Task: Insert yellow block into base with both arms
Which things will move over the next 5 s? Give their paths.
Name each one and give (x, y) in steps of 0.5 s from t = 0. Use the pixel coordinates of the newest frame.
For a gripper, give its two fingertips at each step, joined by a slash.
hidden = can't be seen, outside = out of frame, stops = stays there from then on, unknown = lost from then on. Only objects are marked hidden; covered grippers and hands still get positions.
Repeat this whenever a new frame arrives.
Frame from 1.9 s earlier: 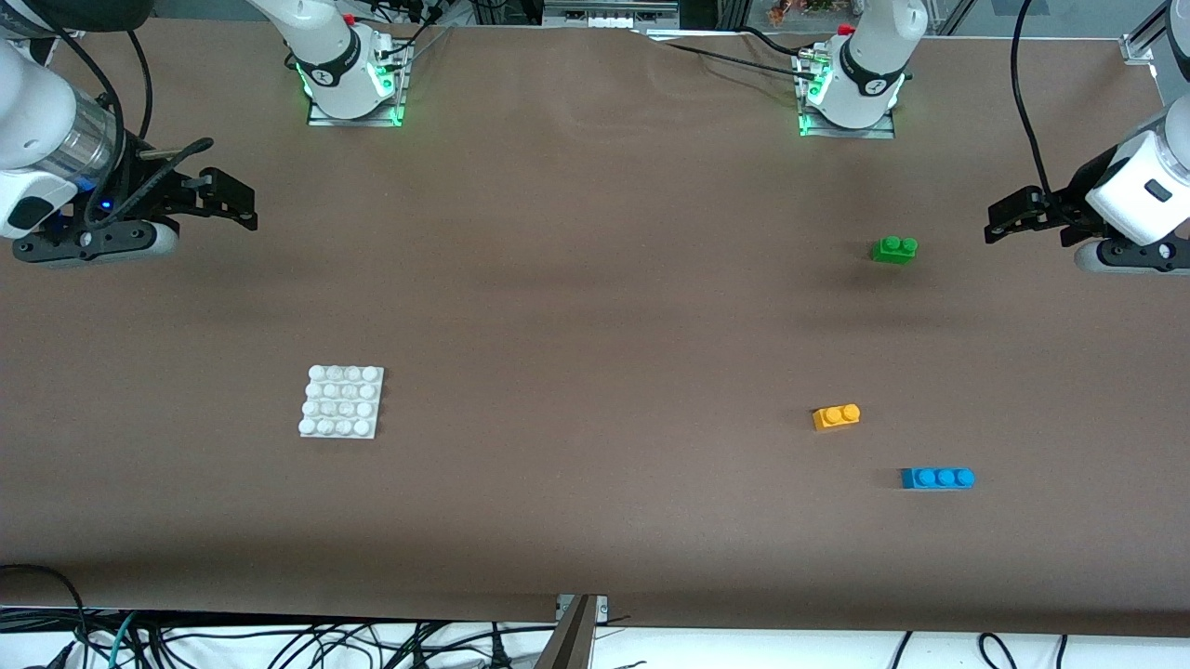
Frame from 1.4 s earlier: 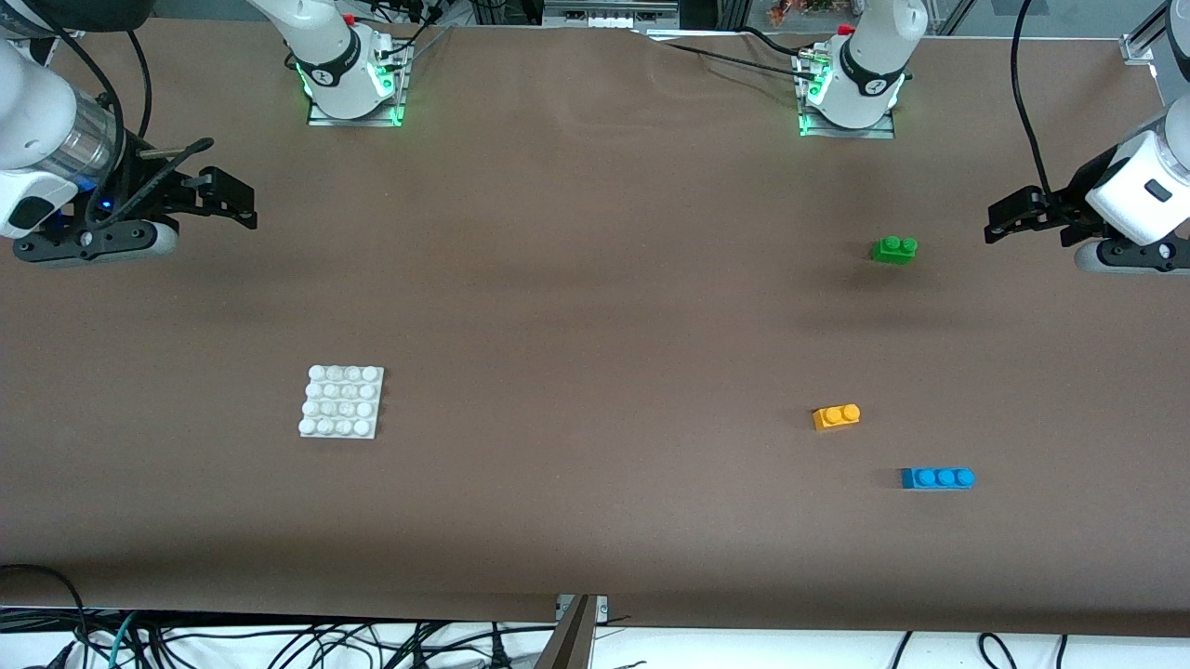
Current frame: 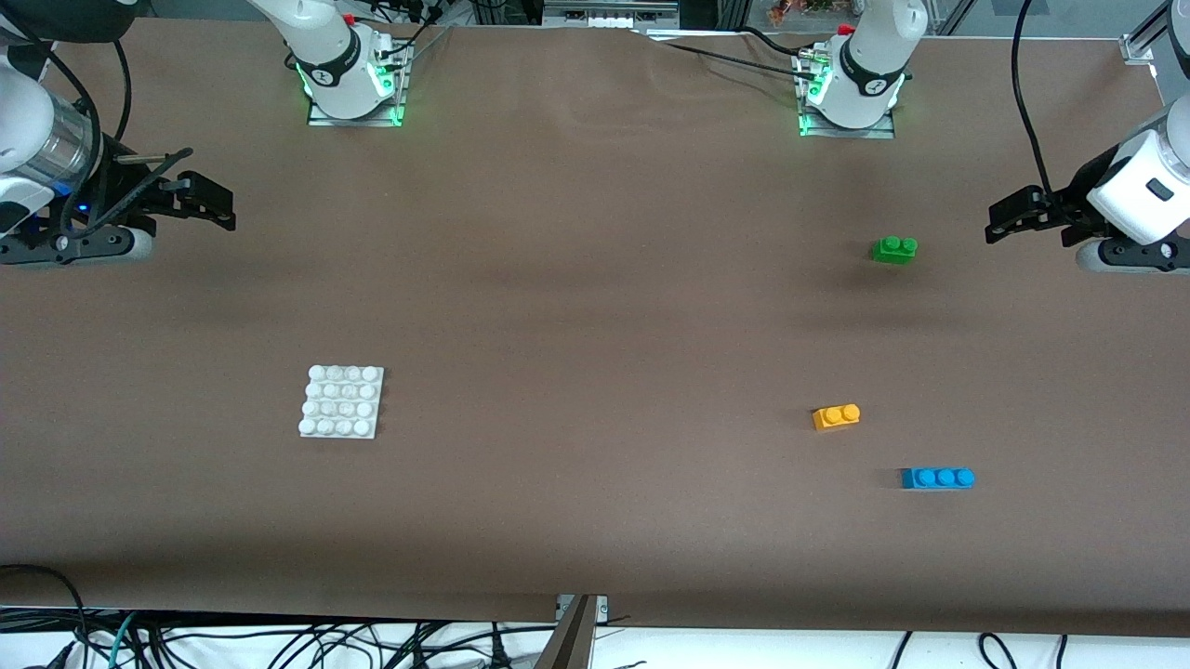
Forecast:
robot's right gripper: (157, 230)/(229, 224) (157, 231)/(229, 225) (156, 231)/(228, 225) (159, 235)/(231, 229) (178, 264)/(245, 260) (190, 282)/(255, 278) (229, 341)/(286, 339) (264, 387)/(315, 387) (280, 403)/(328, 403) (292, 409)/(339, 409) (307, 410)/(353, 411)

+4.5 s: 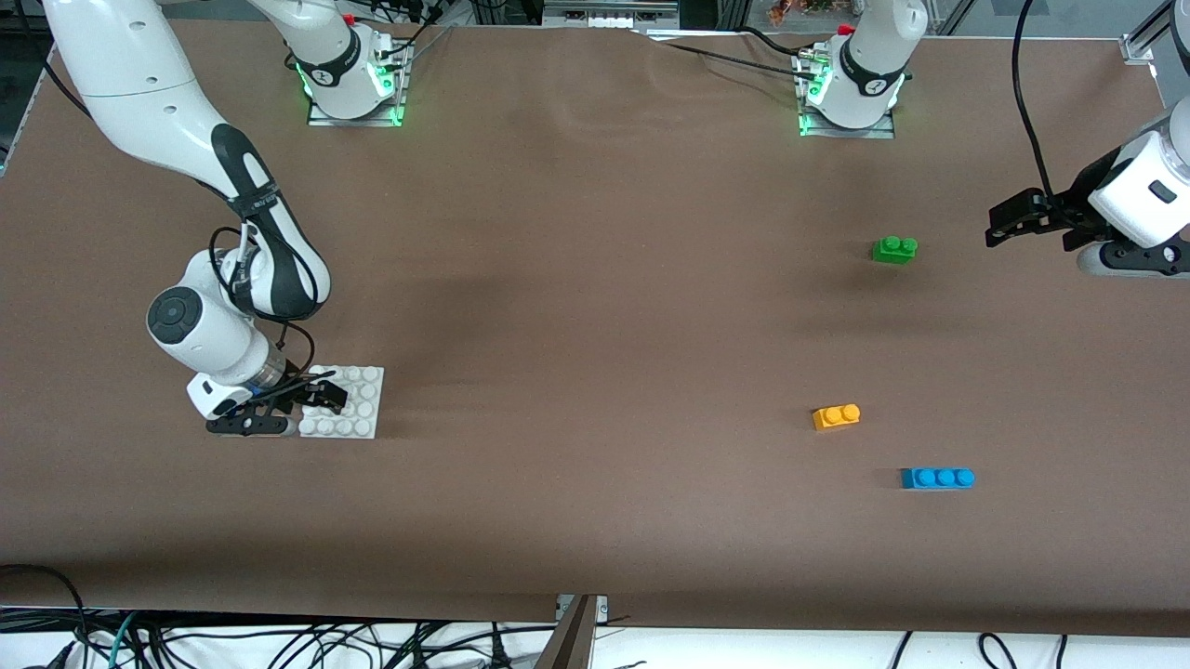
white studded base plate: (342, 401) (362, 400) (383, 399) (456, 390) (533, 385) (596, 365) (620, 360) (638, 357) stops
robot's left gripper: (989, 240)/(1061, 243) (989, 240)/(1061, 244) (985, 240)/(1057, 244) (985, 240)/(1057, 243) (985, 240)/(1057, 243) (985, 240)/(1057, 243) (985, 239)/(1057, 243) (984, 240)/(1056, 244) (981, 244)/(1052, 247) (978, 252)/(1049, 256) (952, 285)/(1022, 287)
robot's right gripper: (291, 408)/(338, 409) (305, 410)/(351, 411) (347, 404)/(392, 407) (415, 392)/(460, 395) (496, 390)/(541, 392) (557, 374)/(603, 369) (588, 367)/(635, 360) (604, 367)/(650, 361) (602, 367)/(649, 364) (597, 368)/(643, 367) (510, 392)/(561, 400)

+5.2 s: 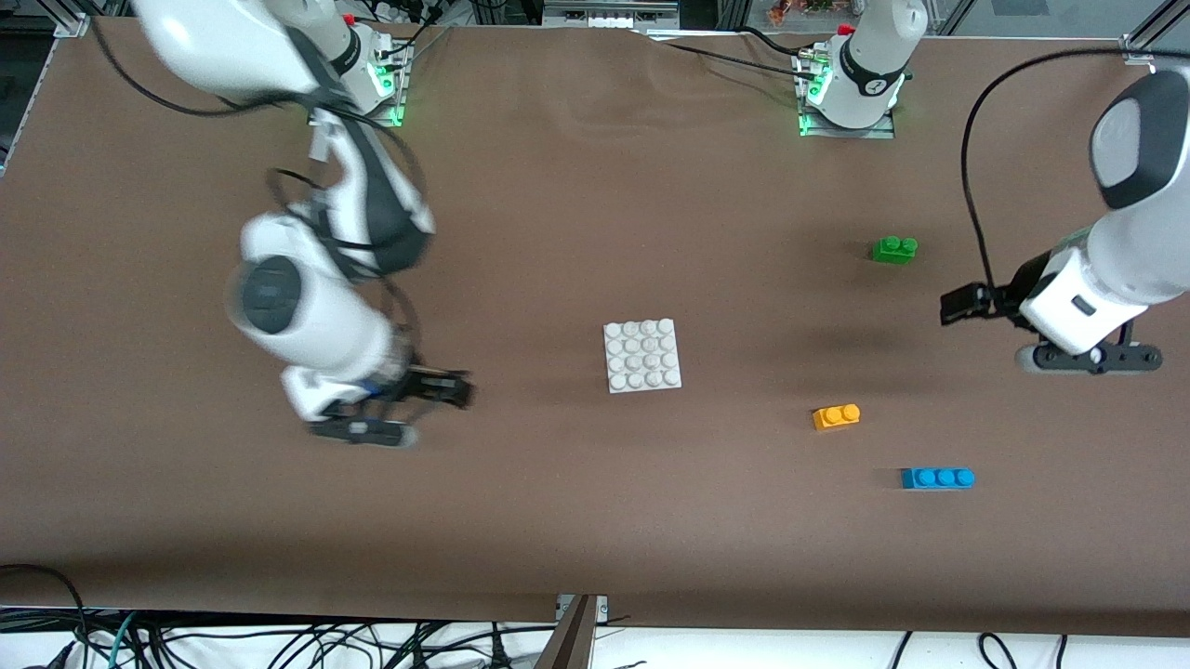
robot's left gripper: (943, 319)/(1011, 320) (877, 395)/(936, 398) (828, 412)/(881, 416) (807, 418)/(857, 422) (807, 415)/(854, 418) (814, 417)/(849, 419) (815, 416)/(854, 419) (682, 367)/(722, 368) (624, 340)/(660, 342) stops
robot's right gripper: (403, 394)/(459, 401) (161, 279)/(230, 278) (146, 261)/(215, 260) (130, 254)/(200, 255) (128, 253)/(198, 255) (125, 253)/(196, 255) (126, 253)/(197, 255) (126, 253)/(197, 255) (125, 252)/(196, 254) (128, 253)/(200, 254) (118, 252)/(192, 253)

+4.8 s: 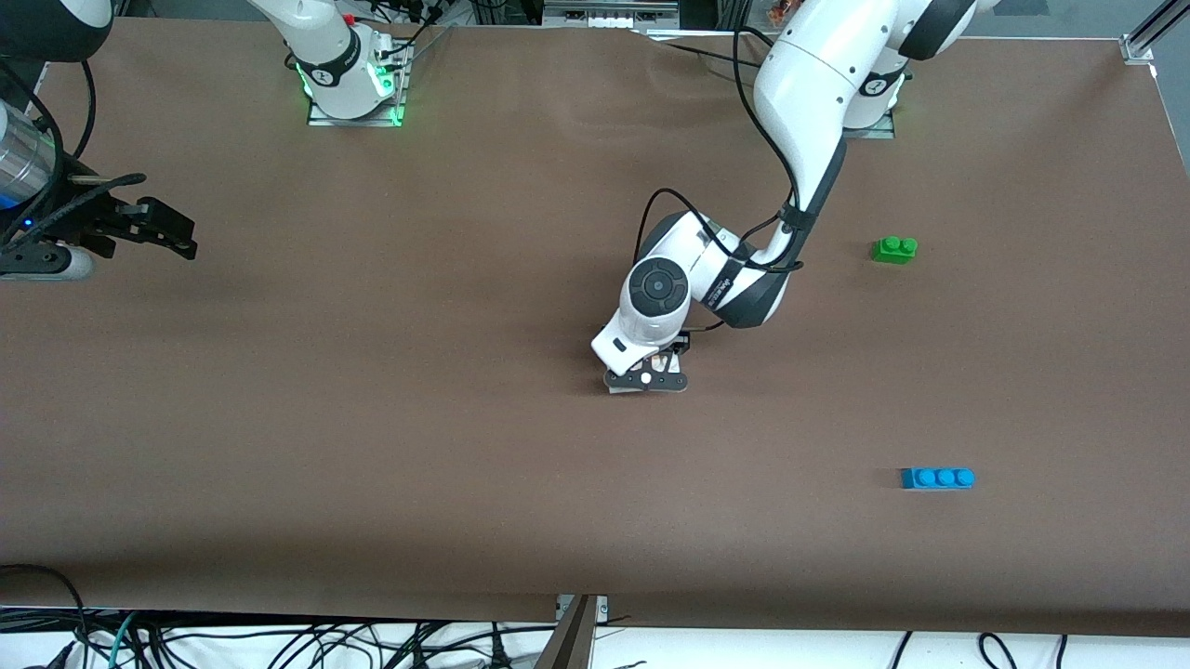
robot's left gripper: (622, 348)/(658, 350) (626, 343)/(661, 345) (623, 340)/(658, 342) (623, 340)/(658, 342) (623, 341)/(658, 343) (619, 339)/(666, 342) (625, 309)/(679, 312) (753, 301)/(819, 296) (927, 283)/(998, 281) (956, 249)/(1025, 251) (954, 245)/(1025, 247)

